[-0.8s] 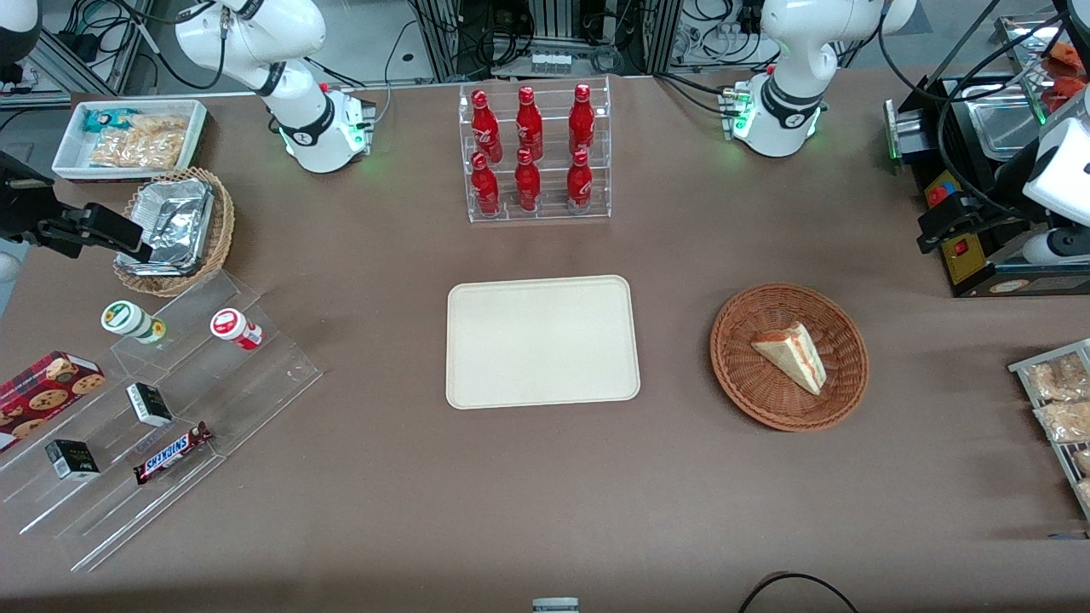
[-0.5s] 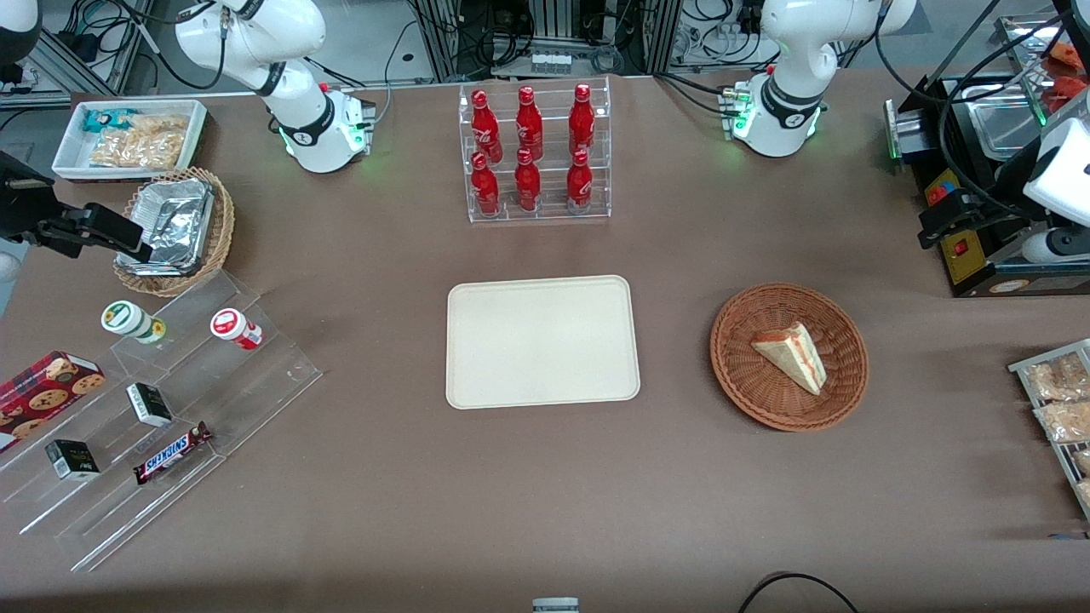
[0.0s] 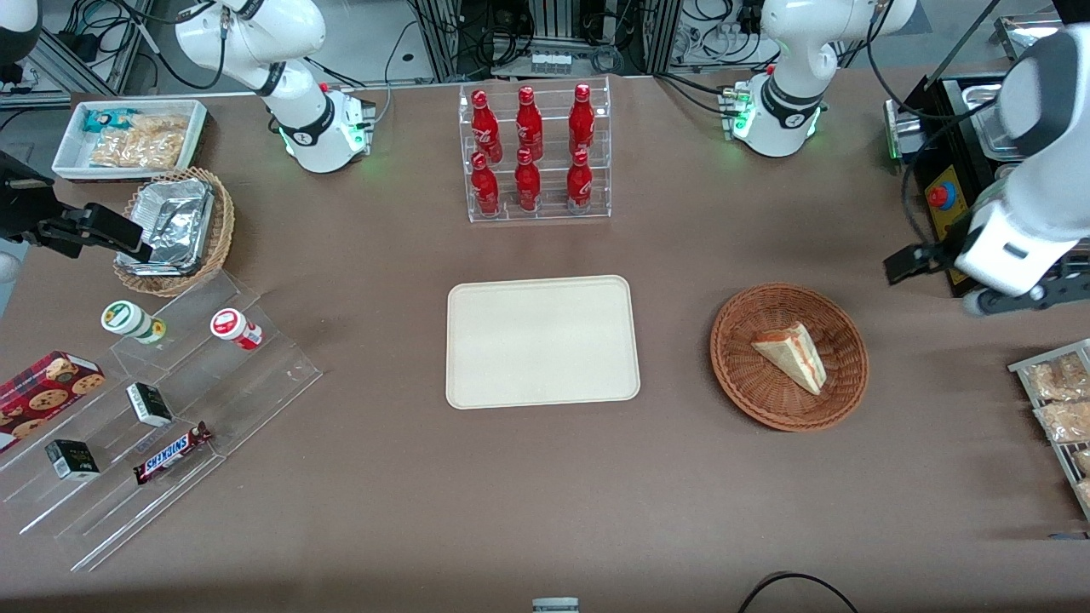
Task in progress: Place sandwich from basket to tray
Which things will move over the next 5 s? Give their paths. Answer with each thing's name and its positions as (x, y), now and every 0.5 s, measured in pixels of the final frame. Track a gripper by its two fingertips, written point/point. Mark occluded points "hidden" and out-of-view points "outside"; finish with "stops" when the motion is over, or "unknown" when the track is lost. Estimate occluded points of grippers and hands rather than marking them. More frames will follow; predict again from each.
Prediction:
triangular sandwich: (794, 356) (794, 356) (794, 356) (794, 356) (794, 356) (810, 341) (712, 337) (650, 341) (597, 345) (545, 349) (544, 347)
gripper: (893, 278)/(955, 267) (820, 334)/(863, 311) (790, 343)/(822, 313) (777, 358)/(806, 329) (786, 358)/(801, 342) (815, 334)/(821, 328) (705, 315)/(713, 311) (591, 324)/(598, 322) (540, 326)/(547, 326) (540, 329)/(550, 329) (522, 332)/(565, 330)

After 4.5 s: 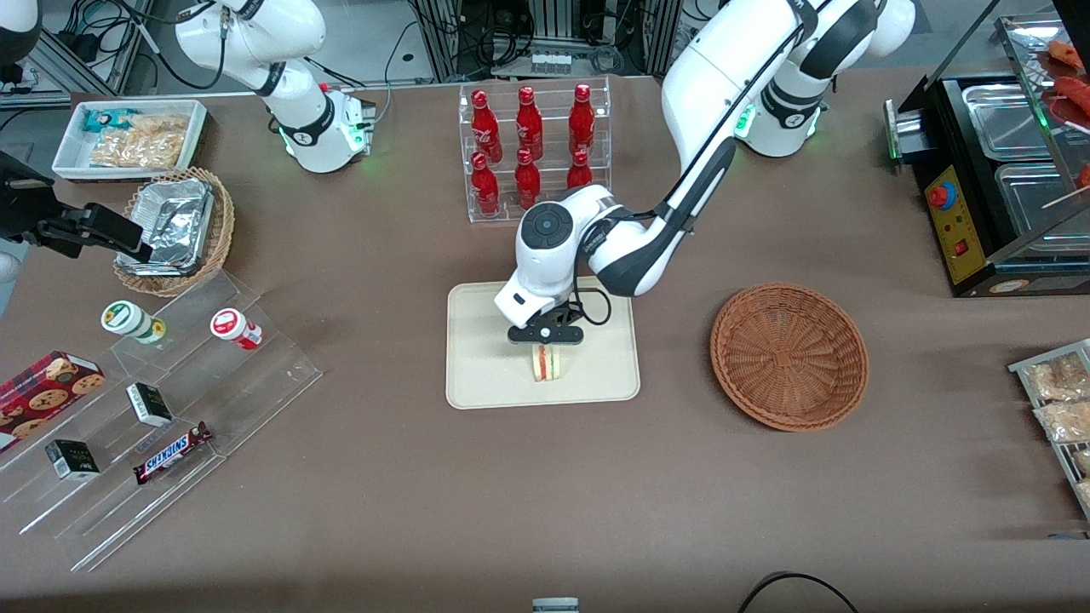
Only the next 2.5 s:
gripper: (540, 329)/(550, 329) (522, 332)/(565, 330) (589, 318)/(643, 304) (715, 309)/(772, 282) (820, 269)/(882, 249) (876, 237)/(942, 227)

